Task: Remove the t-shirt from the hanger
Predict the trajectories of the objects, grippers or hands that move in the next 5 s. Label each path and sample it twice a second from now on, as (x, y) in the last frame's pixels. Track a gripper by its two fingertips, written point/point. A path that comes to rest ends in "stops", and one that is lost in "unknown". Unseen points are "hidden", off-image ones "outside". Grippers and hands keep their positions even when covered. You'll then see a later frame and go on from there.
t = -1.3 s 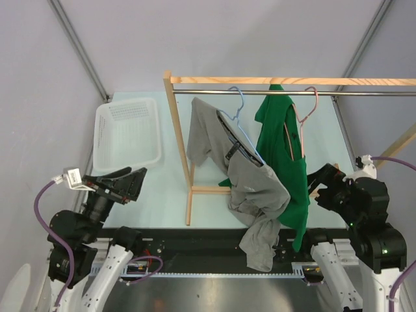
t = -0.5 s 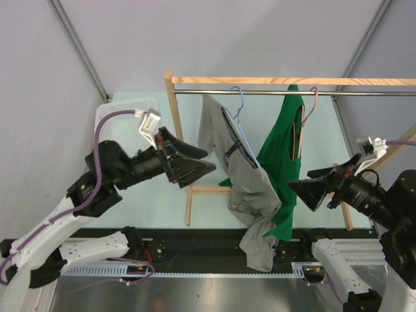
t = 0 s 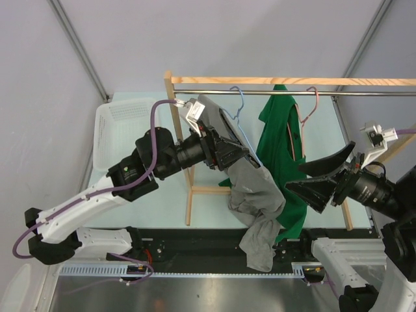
grey t-shirt: (244, 181) (241, 179) (239, 177) (237, 176) (242, 179) (246, 182) (248, 184) (248, 185) (254, 181) (258, 186) (258, 187)
blue wire hanger: (240, 138) (239, 136) (238, 134) (238, 134) (242, 140) (247, 146) (248, 149) (248, 150) (260, 147) (264, 145) (263, 144)
green t-shirt: (281, 162) (280, 164) (279, 165) (279, 166) (279, 166) (279, 166) (281, 167) (284, 167) (295, 169) stops
pink wire hanger: (298, 136) (298, 136) (298, 136) (298, 136) (298, 136) (298, 136) (299, 136) (303, 136) (318, 137) (323, 137) (322, 137)
robot's left gripper: (238, 144)/(248, 150) (253, 143)/(260, 147) (259, 146)/(259, 146) (256, 155)/(256, 155) (261, 174)/(261, 174) (262, 174)/(262, 174) (258, 177)/(258, 177) (259, 178)/(259, 178) (240, 182)/(247, 198) (240, 218)/(255, 246) (239, 212)/(251, 224)
robot's right gripper: (286, 179)/(297, 164) (278, 168)/(288, 158) (279, 166)/(291, 155) (276, 165)/(285, 153) (259, 165)/(266, 153) (242, 162)/(249, 156) (243, 153)/(247, 150) (242, 152)/(242, 152) (254, 144)/(254, 144) (258, 139)/(258, 139) (257, 141)/(257, 141)

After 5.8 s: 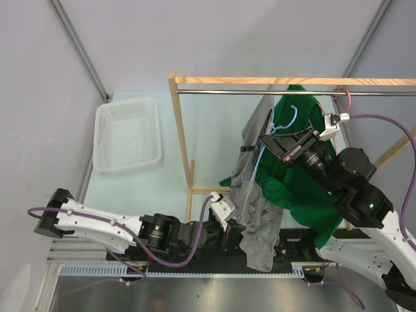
grey t-shirt: (258, 188) (255, 197) (255, 199) (254, 201) (254, 200) (252, 202) (250, 208) (246, 205) stops
blue wire hanger: (266, 143) (268, 142) (267, 143) (264, 156) (261, 180) (268, 192) (270, 179) (268, 148) (269, 126) (274, 124) (278, 133)
pink wire hanger: (325, 137) (330, 138) (331, 138) (327, 138) (323, 138) (325, 138) (324, 138) (325, 137) (326, 136) (330, 135) (335, 135)
robot's left gripper: (245, 226)/(245, 226) (229, 229)/(229, 229) (226, 235)/(226, 235) (225, 217)/(225, 217) (237, 183)/(237, 183) (234, 156)/(234, 156) (227, 159)/(240, 165) (216, 197)/(227, 208) (213, 208)/(224, 219) (214, 212)/(224, 223) (212, 209)/(227, 220)
robot's right gripper: (260, 135)/(260, 135) (267, 131)/(267, 131) (267, 130)/(267, 130) (261, 140)/(261, 140) (255, 173)/(255, 173) (262, 183)/(262, 183) (265, 179)/(265, 179) (264, 145)/(264, 145) (260, 126)/(260, 126) (269, 116)/(269, 116) (271, 116)/(272, 119)

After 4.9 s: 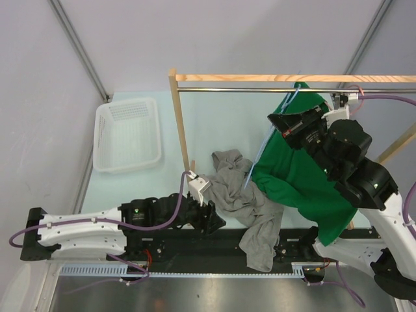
grey t-shirt: (245, 205) (245, 205) (245, 205) (245, 205) (242, 206) (238, 208) (225, 211) (213, 207) (192, 189) (168, 170) (143, 152)
blue wire hanger: (274, 130) (290, 141) (275, 129) (278, 133) (278, 133) (280, 135) (283, 135) (282, 136) (277, 136) (273, 133) (271, 134)
green t-shirt: (303, 166) (305, 169) (302, 169) (303, 170) (303, 170) (302, 170) (301, 170) (300, 170) (297, 169) (292, 168) (292, 168)
wooden clothes rack: (289, 132) (289, 133) (285, 133) (285, 133) (285, 133) (285, 133) (285, 133) (284, 133) (283, 132) (281, 127) (281, 127)
robot's left gripper: (214, 211)/(225, 222) (213, 201)/(233, 212) (234, 198)/(257, 202) (239, 207)/(246, 208) (237, 218)/(237, 218) (215, 220)/(215, 220) (177, 213)/(177, 213) (162, 183)/(162, 183) (129, 114)/(129, 114) (109, 82)/(109, 82) (86, 51)/(86, 51)
robot's right gripper: (271, 115)/(271, 115) (278, 122)/(285, 135) (282, 136)/(291, 148) (304, 150)/(309, 160) (300, 154)/(305, 162) (303, 157)/(309, 162) (301, 158)/(309, 162) (300, 161)/(309, 165) (300, 163)/(309, 166) (300, 166)/(310, 169) (304, 166)/(313, 170)

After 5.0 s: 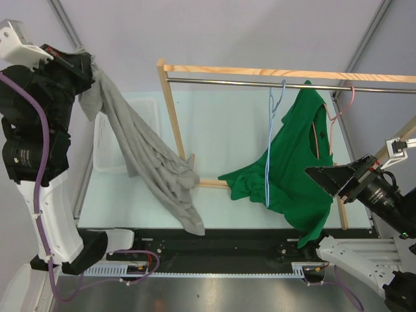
grey t-shirt: (143, 151) (156, 189) (162, 194) (162, 198) (162, 197) (151, 169) (138, 131) (138, 131) (137, 136) stops
blue wire hanger: (271, 134) (271, 133) (268, 135) (267, 133) (267, 134) (268, 135) (269, 135) (270, 135) (271, 135) (271, 134) (285, 136)
green t-shirt: (292, 168) (292, 168) (291, 165) (294, 167) (293, 167) (293, 167) (292, 167) (292, 167) (292, 167) (292, 167) (302, 170)
pink wire hanger: (326, 135) (326, 135) (325, 133) (326, 135) (326, 135) (326, 135) (326, 135) (326, 135) (326, 135) (326, 135) (337, 136)
robot's left gripper: (89, 53)/(89, 53) (153, 149)/(153, 149) (147, 197)/(160, 187) (146, 207)/(162, 190) (158, 200)/(159, 199) (146, 165)/(146, 164) (116, 101)/(117, 101) (141, 133)/(142, 133) (138, 136)/(138, 136) (126, 131)/(144, 120) (174, 164)/(188, 165)
robot's right gripper: (304, 166)/(313, 170) (301, 170)/(311, 174) (295, 172)/(304, 175) (294, 172)/(303, 176) (296, 173)/(304, 177) (301, 173)/(308, 176) (307, 172)/(314, 175) (308, 173)/(315, 176) (312, 173)/(318, 175) (324, 176)/(331, 173) (315, 140)/(339, 143)

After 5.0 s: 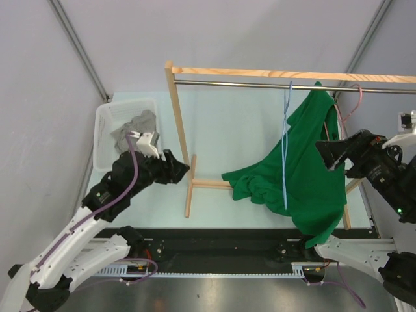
blue wire hanger: (286, 136) (268, 132) (283, 136) (280, 131) (272, 127) (276, 136) (280, 128) (283, 136) (280, 134) (277, 135) (273, 133)
green t-shirt: (302, 170) (295, 172) (284, 172) (277, 174) (278, 166) (282, 161) (284, 159) (294, 182) (287, 199) (274, 197) (269, 192)
pink wire hanger: (337, 136) (329, 140) (317, 139) (314, 141) (308, 133) (303, 126) (309, 129) (321, 157) (306, 179) (286, 179) (285, 175)
robot's left gripper: (174, 164)/(188, 165) (175, 172)/(186, 177) (198, 193)/(202, 202) (239, 223)/(244, 243) (241, 218)/(248, 239) (238, 214)/(245, 234) (236, 212)/(244, 233) (244, 215)/(253, 237) (239, 214)/(254, 232) (243, 210)/(262, 231) (256, 210)/(275, 233)
robot's right gripper: (315, 140)/(339, 143) (317, 134)/(339, 136) (301, 131)/(309, 133) (301, 135)/(307, 137) (301, 132)/(301, 133) (301, 131)/(302, 131) (310, 134)/(310, 133) (326, 155)/(327, 154) (303, 171)/(304, 171) (283, 168)/(283, 168) (284, 161)/(285, 161)

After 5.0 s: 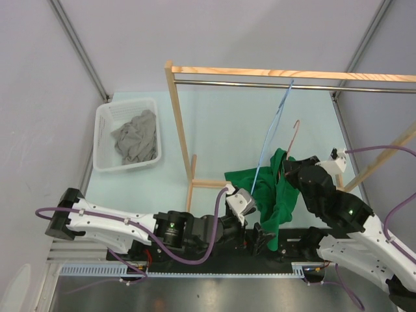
blue wire hanger: (273, 133) (281, 133) (276, 133) (281, 136) (280, 135) (279, 135) (273, 134) (276, 132) stops
green t-shirt: (269, 192) (269, 192) (268, 191) (266, 192) (263, 193) (265, 194) (268, 197) (265, 199) (267, 192) (264, 191) (260, 191)
pink wire hanger: (285, 175) (283, 174) (287, 168) (295, 166) (302, 166) (305, 166) (309, 164) (307, 166) (307, 190) (319, 182) (321, 152)
robot's left gripper: (256, 210)/(275, 233) (268, 210)/(278, 219) (260, 215)/(260, 215) (248, 216)/(248, 216) (220, 218)/(220, 218) (223, 224)/(223, 224) (243, 216)/(243, 216) (226, 220)/(226, 220) (243, 202)/(243, 202) (237, 197)/(237, 197) (227, 201)/(227, 201)
robot's right gripper: (284, 161)/(285, 161) (282, 160)/(282, 160) (284, 159)/(284, 159) (288, 159)/(288, 159) (299, 158)/(299, 158) (300, 157)/(300, 157) (305, 158)/(305, 158) (309, 157)/(309, 157) (301, 178)/(301, 178) (323, 186)/(323, 186) (315, 163)/(315, 163)

